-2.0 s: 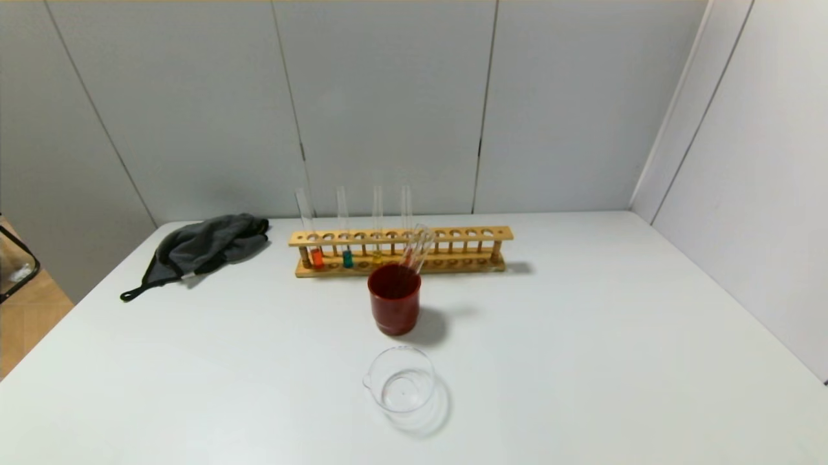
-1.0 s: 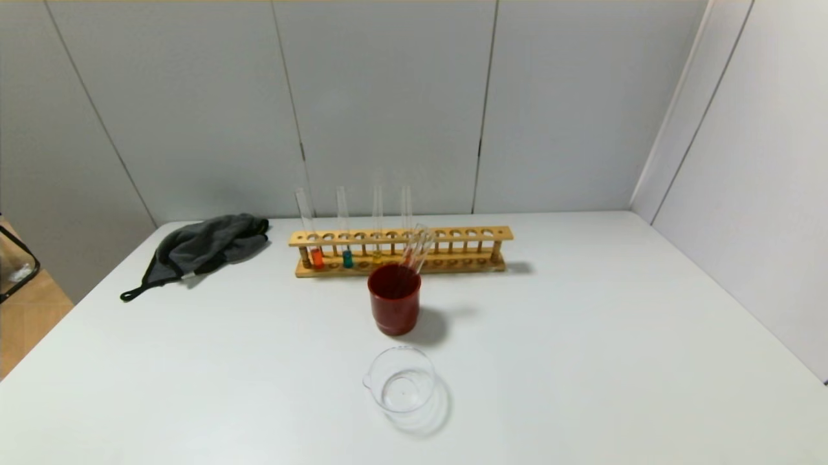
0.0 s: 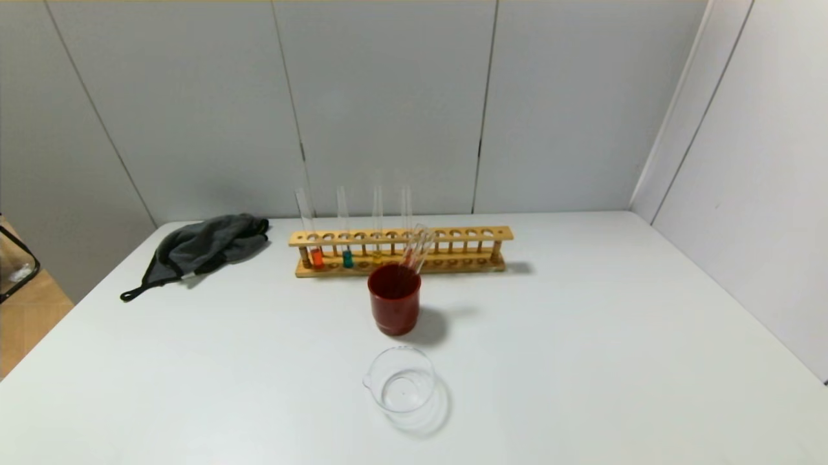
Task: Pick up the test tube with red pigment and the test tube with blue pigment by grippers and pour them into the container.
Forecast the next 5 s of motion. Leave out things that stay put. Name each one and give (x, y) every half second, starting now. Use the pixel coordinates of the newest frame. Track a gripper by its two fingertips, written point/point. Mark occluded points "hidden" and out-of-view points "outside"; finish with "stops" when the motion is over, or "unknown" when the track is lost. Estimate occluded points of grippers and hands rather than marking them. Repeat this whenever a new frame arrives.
robot's left gripper: outside outside outside outside outside outside outside/(88, 184) (145, 172)/(209, 180) (208, 185)/(261, 193) (236, 211)/(286, 219) (244, 225)/(297, 231)

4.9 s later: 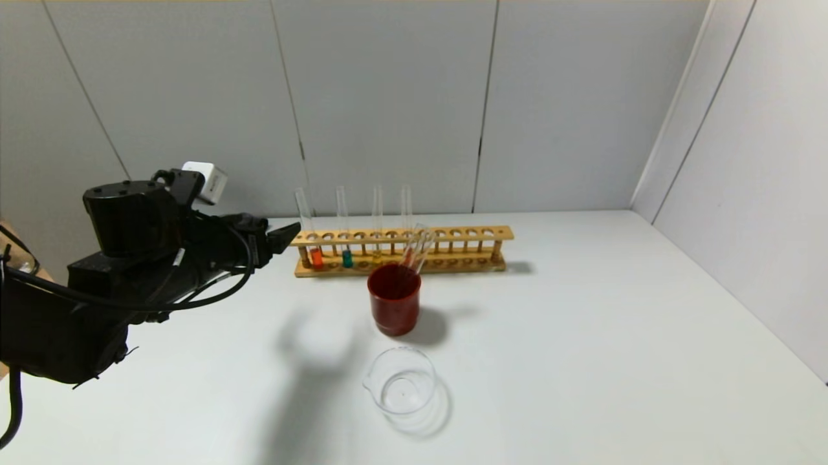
robot's left gripper: (243, 220)/(296, 227) (249, 223)/(291, 234) (270, 218)/(301, 232) (269, 214)/(290, 230) (282, 224)/(297, 246) (292, 222)/(308, 243) (297, 212)/(313, 233) (301, 206)/(317, 226) (307, 204)/(324, 224) stops

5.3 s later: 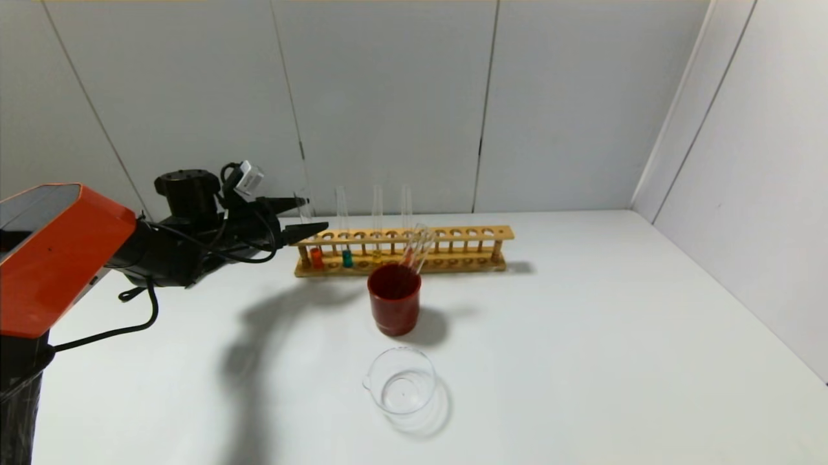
test tube with red liquid: (309, 229) (309, 229) (308, 227) (305, 210) (302, 193) (286, 184) (261, 197) (236, 235) (229, 282) (242, 316) (274, 329)
robot's left gripper: (308, 204)/(324, 224) (310, 209)/(321, 222) (317, 216)/(320, 219) (317, 208)/(320, 212) (311, 182)/(314, 186) (298, 164)/(301, 168) (272, 178)/(276, 181) (246, 208)/(251, 213) (235, 258)/(239, 265) (253, 293)/(258, 302) (287, 309)/(292, 318)

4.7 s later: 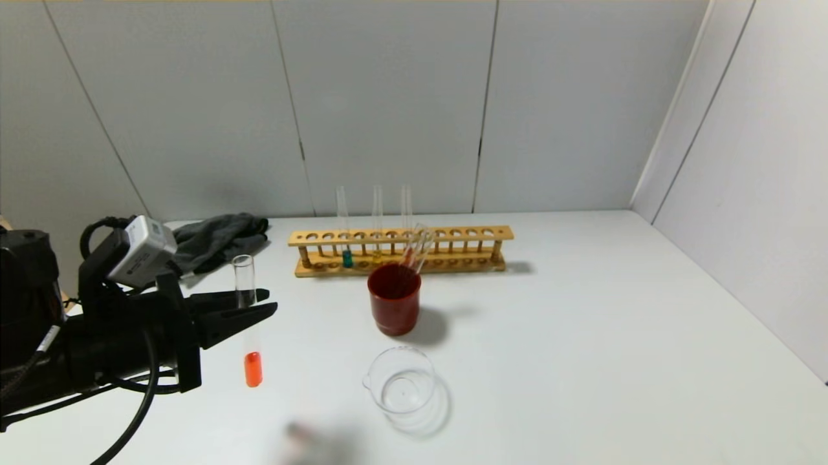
test tube with red liquid: (248, 322) (286, 332) (313, 327) (315, 332) (317, 338) hidden hidden hidden hidden hidden hidden
robot's left gripper: (261, 299)/(266, 307) (300, 313)/(306, 323) (326, 313)/(331, 323) (335, 326)/(340, 338) (328, 331)/(331, 343) (334, 330)/(336, 342) (354, 332)/(356, 344) (357, 334)/(359, 347) (362, 338)/(363, 350) (355, 345)/(355, 358) (355, 346)/(354, 359)

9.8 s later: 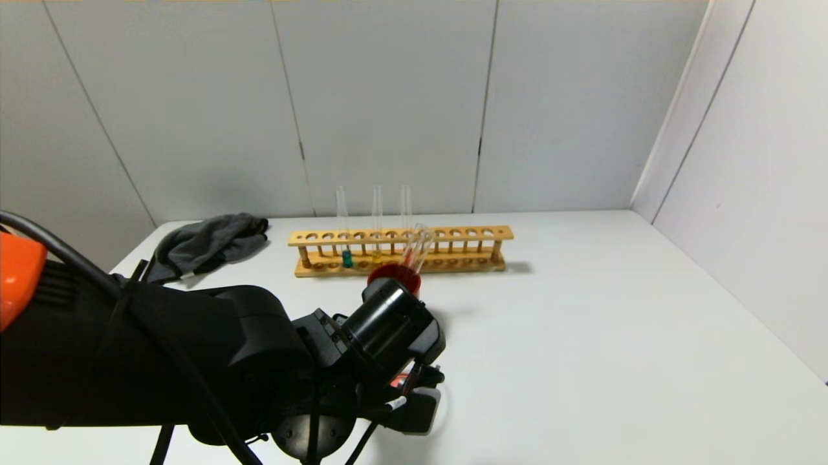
robot's left gripper: (349, 356)/(344, 369) (357, 349)/(352, 361) (359, 342)/(352, 353) (357, 339)/(350, 350) (356, 336)/(349, 347) (355, 337)/(348, 348) (353, 337)/(345, 347) (354, 337)/(346, 347) (353, 333)/(345, 343) (354, 323)/(351, 335) (357, 287)/(360, 300)

